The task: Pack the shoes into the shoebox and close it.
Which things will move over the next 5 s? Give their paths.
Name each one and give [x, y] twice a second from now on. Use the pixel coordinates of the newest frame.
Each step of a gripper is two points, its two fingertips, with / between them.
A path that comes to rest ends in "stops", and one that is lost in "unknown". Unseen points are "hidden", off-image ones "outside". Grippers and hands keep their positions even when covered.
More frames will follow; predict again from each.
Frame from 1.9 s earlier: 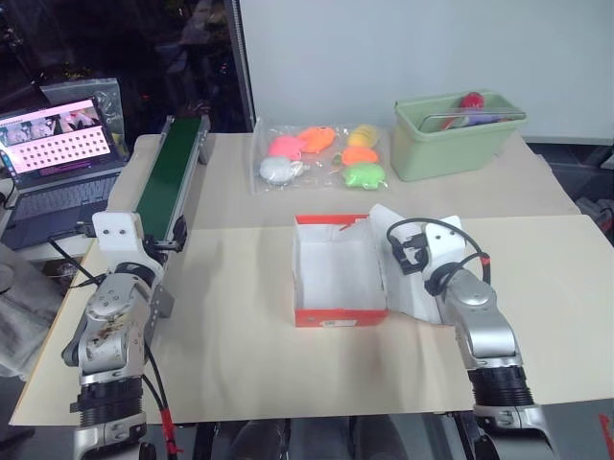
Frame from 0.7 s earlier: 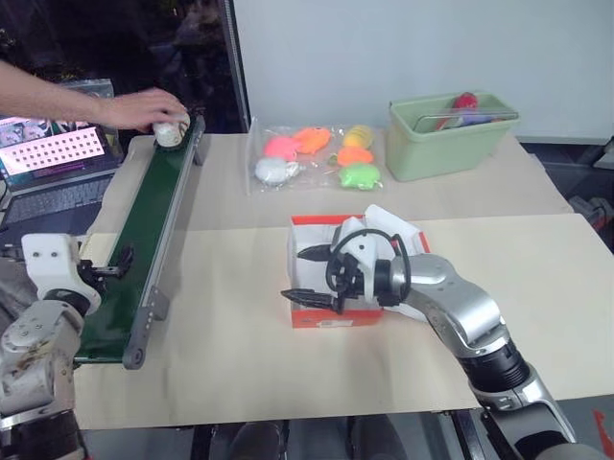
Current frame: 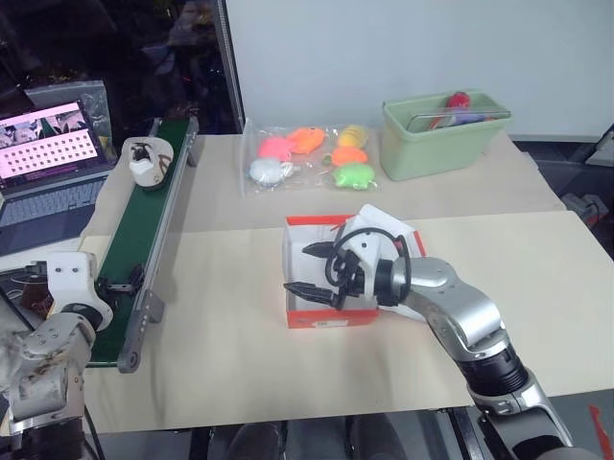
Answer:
white sneaker with brown logo: [152, 163] [137, 195] [122, 230] [116, 246] [159, 165] [251, 168] [292, 181] [300, 183] [357, 156] [358, 230] [349, 230]
red shoebox with hinged lid: [331, 271] [330, 271] [330, 271] [332, 271] [331, 271] [323, 271] [321, 271] [321, 271] [323, 271] [319, 271] [313, 270]
left gripper: [59, 264]/[139, 267] [54, 251]/[129, 257] [59, 254]/[131, 261] [83, 252]/[132, 259] [131, 188]/[180, 194] [222, 184]/[269, 192] [259, 197]/[305, 207] [266, 202]/[312, 214] [259, 212]/[297, 234] [281, 230]/[314, 259] [271, 240]/[299, 274]
right gripper: [283, 285]/[301, 250] [286, 282]/[306, 247] [287, 279]/[307, 244] [288, 273]/[309, 239] [275, 202]/[292, 198] [284, 179]/[296, 202] [284, 174]/[296, 197] [282, 173]/[293, 192] [341, 150]/[348, 167] [339, 228]/[349, 230] [330, 229]/[341, 231]

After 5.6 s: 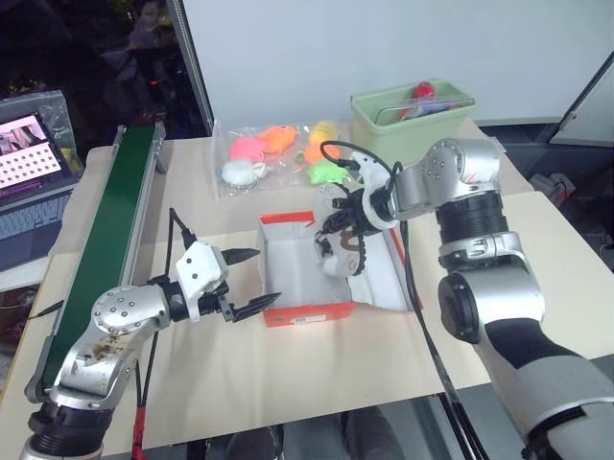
white sneaker with brown logo: [339, 230] [336, 242] [333, 257] [330, 261] [326, 263] [324, 262] stops
white sneaker with brown logo: hidden hidden hidden hidden hidden hidden [102, 135] [130, 149] [121, 175] [109, 209] [94, 241]
left gripper: [260, 251]/[282, 293] [262, 250]/[284, 292] [263, 248]/[286, 291] [256, 235]/[282, 274] [246, 216]/[278, 249] [69, 228]/[139, 231] [44, 247]/[118, 248] [49, 248]/[123, 250] [56, 246]/[128, 249] [57, 241]/[126, 247] [60, 248]/[120, 255]
right gripper: [319, 230]/[331, 233] [316, 242]/[328, 245] [312, 258]/[324, 260] [302, 235]/[315, 239] [289, 198]/[298, 202] [305, 258]/[330, 228] [286, 266]/[309, 234] [283, 274]/[306, 243] stops

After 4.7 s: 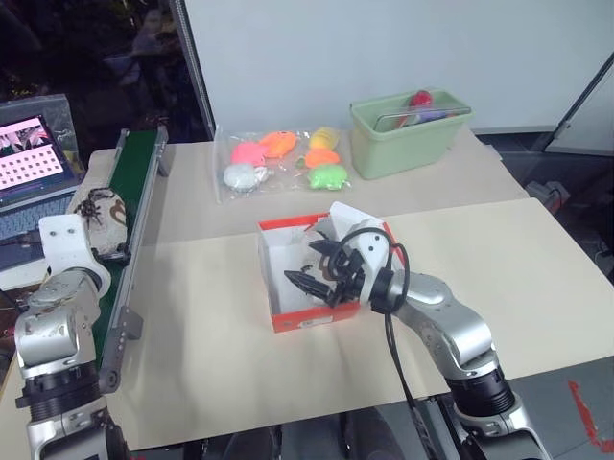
white sneaker with brown logo: [104, 222] [88, 251] [137, 233] [203, 204] [252, 189] [274, 196] [281, 196] [280, 194] [314, 172] [305, 210] [278, 254]
left gripper: [58, 240]/[125, 246] [62, 255]/[116, 262] [118, 242]/[164, 247] [186, 221]/[227, 224] [234, 212]/[273, 215] [253, 218]/[291, 223] [262, 218]/[298, 224] [258, 207]/[298, 224] [238, 203]/[276, 229] [242, 242]/[266, 279] [247, 255]/[268, 294]
right gripper: [284, 272]/[308, 244] [285, 270]/[310, 242] [287, 252]/[312, 231] [289, 230]/[315, 218] [288, 207]/[308, 212] [277, 197]/[289, 212] [274, 199]/[283, 211] [275, 199]/[282, 210] [311, 174]/[319, 185] [303, 205]/[313, 209] [278, 244]/[288, 246]

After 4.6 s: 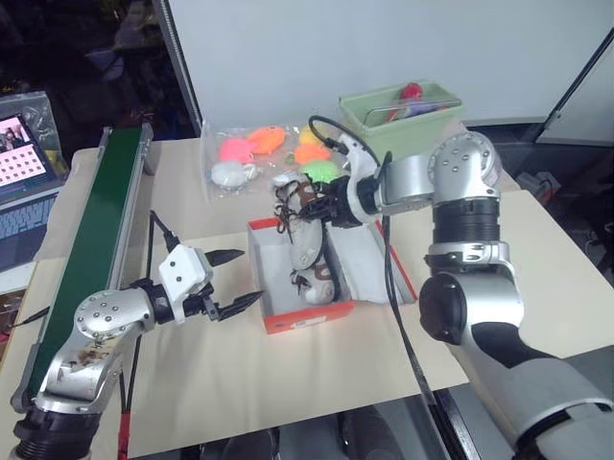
white sneaker with brown logo: [301, 221] [272, 262] [276, 270] [280, 278] [282, 281] [284, 279] [285, 279] [286, 278] [289, 277] hidden hidden
left gripper: [244, 252]/[265, 291] [248, 256]/[269, 295] [248, 253]/[269, 293] [248, 249]/[269, 290] [248, 249]/[270, 289] [231, 265]/[253, 303] [222, 270]/[244, 308] [224, 258]/[247, 297] [225, 249]/[248, 288] [225, 251]/[247, 290] [224, 254]/[248, 292]
right gripper: [298, 214]/[309, 217] [272, 251]/[283, 253] [268, 263]/[281, 264] [264, 276]/[278, 275] [290, 254]/[300, 252] [351, 262]/[359, 264] [382, 310]/[383, 303] [388, 305]/[393, 294] [392, 264]/[407, 253] [341, 263]/[352, 255] [297, 267]/[304, 260]

